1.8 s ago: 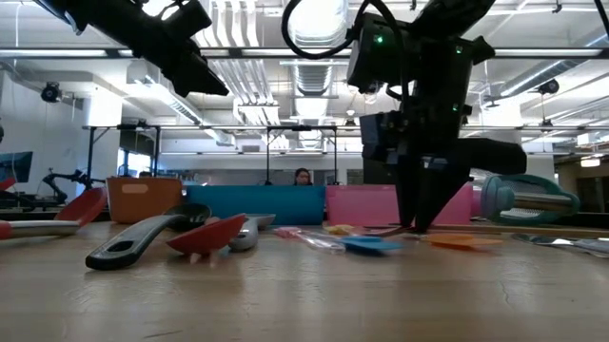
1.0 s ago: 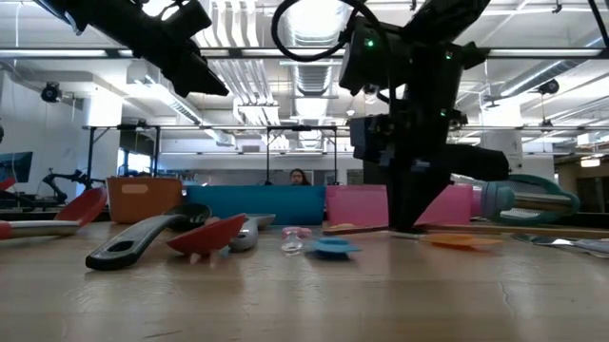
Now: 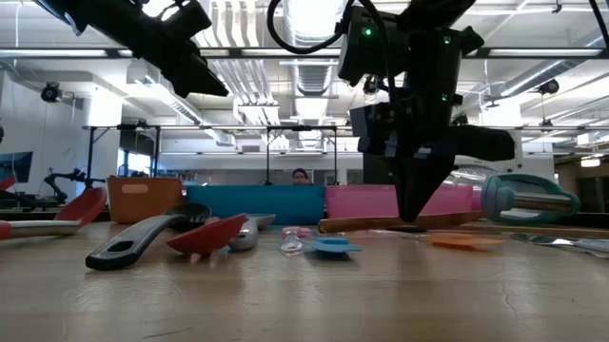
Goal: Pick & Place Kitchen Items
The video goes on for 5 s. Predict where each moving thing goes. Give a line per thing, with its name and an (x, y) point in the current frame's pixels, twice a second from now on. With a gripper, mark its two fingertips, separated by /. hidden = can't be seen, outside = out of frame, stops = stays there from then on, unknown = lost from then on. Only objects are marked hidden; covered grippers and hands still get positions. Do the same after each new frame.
brown wooden spatula: (401, 222) (398, 223) (400, 226) (401, 227) (399, 216) (390, 169) (368, 124) (354, 101) (353, 93) (354, 97) (351, 98)
robot's left gripper: (222, 89)/(226, 95) (222, 89)/(226, 95) (222, 89)/(226, 95) (222, 89)/(226, 95) (222, 89)/(226, 95) (222, 89)/(226, 95) (230, 90)/(233, 92) (253, 101)/(259, 99) (301, 113)/(304, 107) (313, 111)/(315, 104) (315, 114)/(317, 106)
robot's right gripper: (406, 222)/(406, 222) (402, 228)/(402, 228) (411, 235)/(405, 233) (411, 249)/(406, 247) (399, 218)/(398, 217) (391, 170)/(390, 170) (371, 127)/(370, 126) (364, 99)/(363, 98) (361, 93)/(360, 92) (364, 97)/(363, 96) (359, 97)/(358, 96)

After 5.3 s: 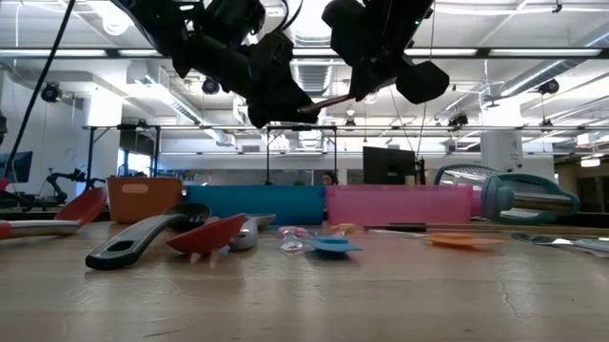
brown wooden spatula: (346, 98) (339, 97) (332, 97) (330, 100) (331, 96) (326, 112) (282, 127) (228, 141) (191, 155) (178, 170) (166, 184)
robot's left gripper: (315, 119)/(318, 111) (315, 114)/(317, 105) (313, 117)/(315, 108) (313, 118)/(313, 116) (315, 113)/(316, 112) (303, 131)/(303, 130) (250, 164)/(251, 164) (197, 161)/(198, 161) (167, 174)/(168, 175) (149, 191)/(150, 191) (139, 201)/(141, 201)
robot's right gripper: (356, 99)/(355, 98) (354, 107)/(353, 106) (340, 98)/(339, 97) (340, 97)/(339, 96) (342, 99)/(337, 92) (373, 94)/(370, 80) (407, 102)/(408, 91) (422, 123)/(422, 111) stops

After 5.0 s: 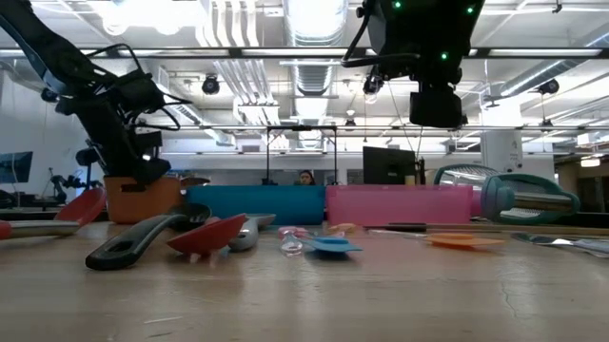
gray spatula with wooden handle: (489, 229) (489, 229) (489, 229) (489, 229) (489, 229) (489, 229) (489, 229) (489, 229) (489, 229) (489, 229) (464, 193)
robot's left gripper: (139, 201)/(141, 201) (137, 200)/(144, 202) (150, 190)/(160, 191) (193, 147)/(199, 141) (208, 88)/(208, 81) (210, 61)/(209, 58) (215, 44)/(214, 41) stops
robot's right gripper: (421, 123)/(422, 111) (421, 124)/(422, 111) (421, 123)/(422, 111) (422, 123)/(422, 111) (431, 133)/(429, 122) (441, 154)/(434, 153) (447, 177)/(441, 179) (455, 207)/(449, 207) (463, 230)/(457, 228) (458, 236)/(457, 235) (451, 204)/(450, 205)

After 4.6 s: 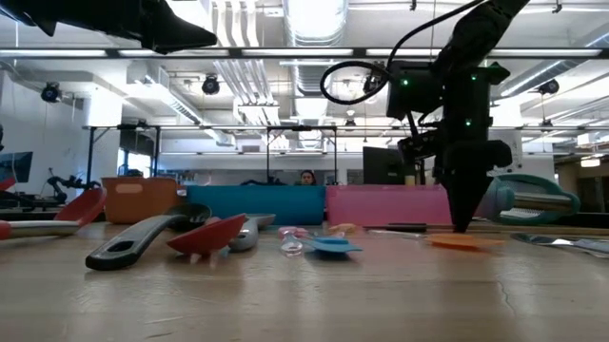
gray spatula with wooden handle: (489, 229) (458, 184) (427, 140) (403, 140) (397, 170) (395, 183) (394, 189) (394, 194) (393, 199) (393, 201) hidden
robot's right gripper: (459, 236)/(458, 236) (447, 188)/(446, 189) (411, 121)/(410, 120) (395, 141)/(393, 139) (398, 172)/(396, 171) (391, 183)/(388, 182) (390, 188)/(387, 187) (387, 194)/(384, 193) (390, 205)/(386, 204) (396, 198)/(383, 192) (394, 167)/(383, 160)

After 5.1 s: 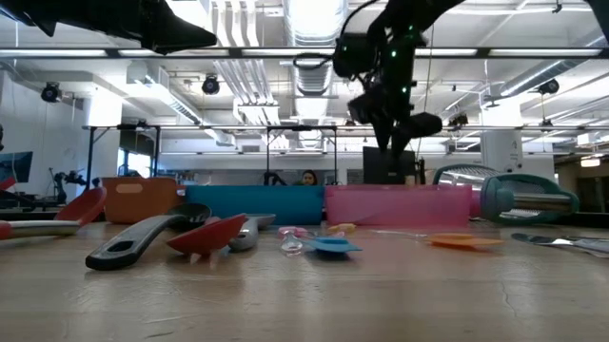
robot's left gripper: (216, 44)/(215, 41) (216, 44)/(215, 41) (216, 47)/(215, 44) (215, 50)/(214, 47) (177, 110)/(176, 107) (123, 141)/(113, 137) (83, 171)/(71, 171) (32, 196)/outside (38, 211)/outside (19, 223)/outside (33, 240)/outside
robot's right gripper: (393, 159)/(383, 152) (386, 120)/(380, 113) (377, 100)/(371, 94) (374, 86)/(372, 83) (382, 88)/(380, 86) (381, 88)/(380, 86) (380, 88)/(379, 85) (378, 87)/(377, 85) (372, 85)/(371, 83) (372, 84)/(371, 83) (367, 83)/(366, 80)

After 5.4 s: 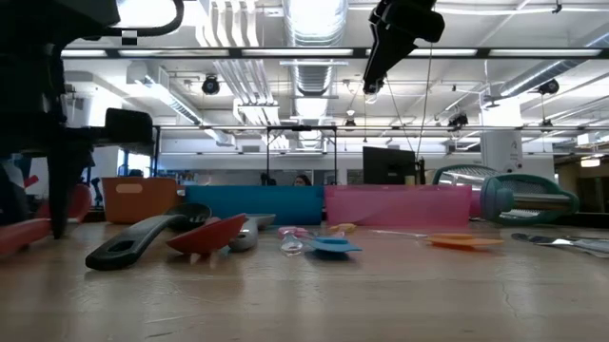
red spoon with steel shaft: (44, 222) (48, 219) (100, 160) (153, 100) (207, 66) (244, 77) (249, 101) (248, 129) (246, 158) (245, 177) (245, 181)
robot's left gripper: (56, 235)/(32, 239) (71, 219)/(49, 223) (152, 143)/(140, 148) (201, 60)/(199, 67) (232, 39)/(234, 41) (236, 50)/(238, 48) (245, 90)/(247, 88) (247, 132)/(250, 129) (241, 156)/(244, 153) (235, 175)/(238, 172) (233, 181)/(242, 169)
robot's right gripper: (366, 82)/(366, 80) (366, 82)/(365, 80) (366, 82)/(365, 80) (379, 87)/(377, 85) (401, 88)/(401, 86) (411, 90)/(411, 88) (409, 85)/(410, 83) (414, 94)/(414, 91) stops

